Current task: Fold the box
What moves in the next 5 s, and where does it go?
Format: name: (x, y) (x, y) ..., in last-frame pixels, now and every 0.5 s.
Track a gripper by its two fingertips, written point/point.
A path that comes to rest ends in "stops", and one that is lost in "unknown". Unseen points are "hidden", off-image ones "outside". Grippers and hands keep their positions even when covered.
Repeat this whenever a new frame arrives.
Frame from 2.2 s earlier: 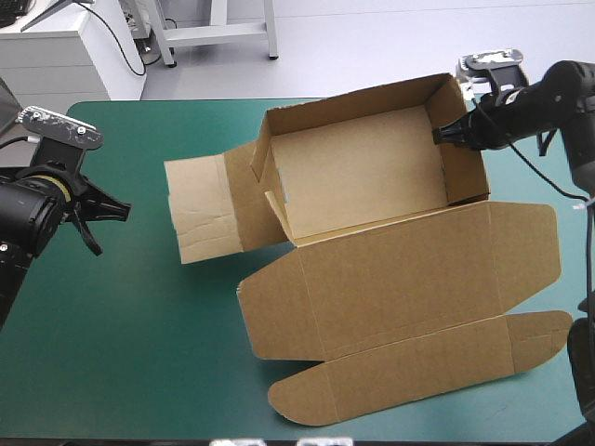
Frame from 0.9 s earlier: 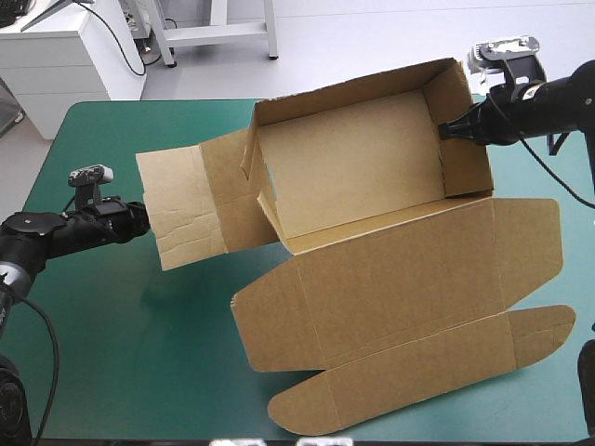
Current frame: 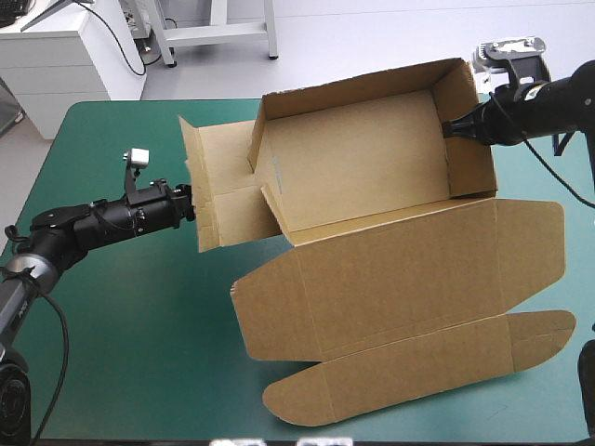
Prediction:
brown cardboard box: (386, 239) (395, 238) (386, 232) (376, 227) (366, 226) (355, 229) (344, 241) (333, 273) (326, 289) (323, 292) (320, 293)
left gripper: (244, 192)/(243, 188) (261, 170)/(259, 165) (271, 170)/(269, 164) (281, 171)/(279, 164) (279, 167)/(275, 162) (267, 161)/(261, 157) (258, 164)/(250, 162) (255, 188)/(248, 186) (255, 202)/(244, 199) (257, 206)/(235, 201) (259, 200)/(219, 192)
right gripper: (465, 138)/(472, 136) (466, 138)/(473, 136) (454, 136)/(462, 134) (442, 134)/(450, 133) (434, 134)/(441, 134) (428, 137)/(436, 137) (419, 149)/(426, 148) (402, 178)/(409, 177) (391, 193)/(398, 192) (382, 198)/(393, 196) (360, 205)/(402, 198)

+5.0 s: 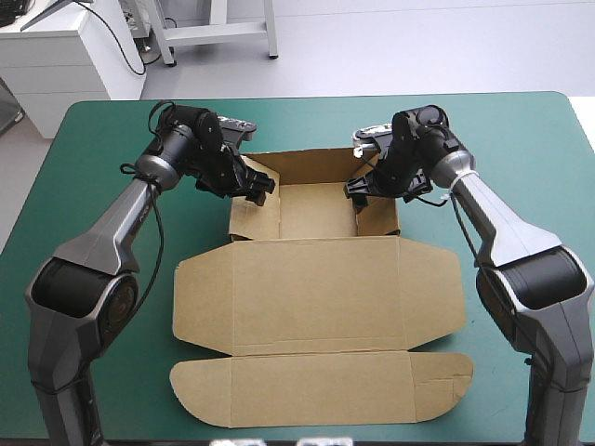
brown cardboard box: (320, 293) (320, 293) (320, 293) (325, 295) (332, 297) (348, 296) (415, 275) (482, 255) (528, 243) stops
left gripper: (261, 203)/(221, 194) (238, 177)/(200, 170) (184, 170)/(143, 159) (154, 224)/(112, 212) (132, 293)/(90, 281) (112, 352)/(71, 340) (110, 351)/(69, 339) stops
right gripper: (359, 207)/(402, 200) (369, 185)/(411, 178) (377, 177)/(419, 169) (380, 183)/(411, 177) (382, 192)/(400, 188) (383, 200)/(390, 197) outside outside outside (592, 164)/(593, 169) (591, 152)/(593, 159)

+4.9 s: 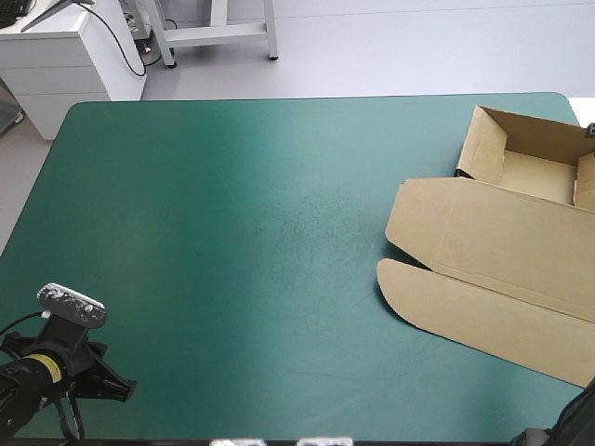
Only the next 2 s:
left gripper: (106, 349)/(65, 338) (106, 349)/(65, 338) (119, 344)/(72, 332) (126, 354)/(75, 342) (132, 369)/(76, 356)
right gripper: (593, 156)/(593, 163) (579, 132)/(593, 137) (524, 181)/(567, 179) (503, 255)/(556, 249) (493, 331)/(551, 322)

